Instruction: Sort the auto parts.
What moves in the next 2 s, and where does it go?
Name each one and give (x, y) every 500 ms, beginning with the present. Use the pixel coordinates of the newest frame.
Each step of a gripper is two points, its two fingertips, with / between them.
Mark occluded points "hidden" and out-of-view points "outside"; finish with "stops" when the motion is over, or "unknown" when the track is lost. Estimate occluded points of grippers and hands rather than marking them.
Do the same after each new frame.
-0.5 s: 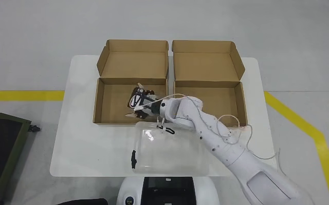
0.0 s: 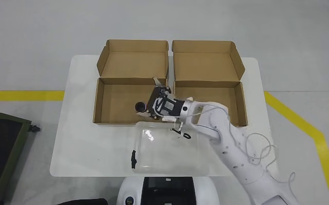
robot's right gripper: (137, 116)/(152, 81) (168, 117)/(190, 85) (204, 123)/(234, 99) (227, 132)/(260, 113) (230, 132)/(263, 114)

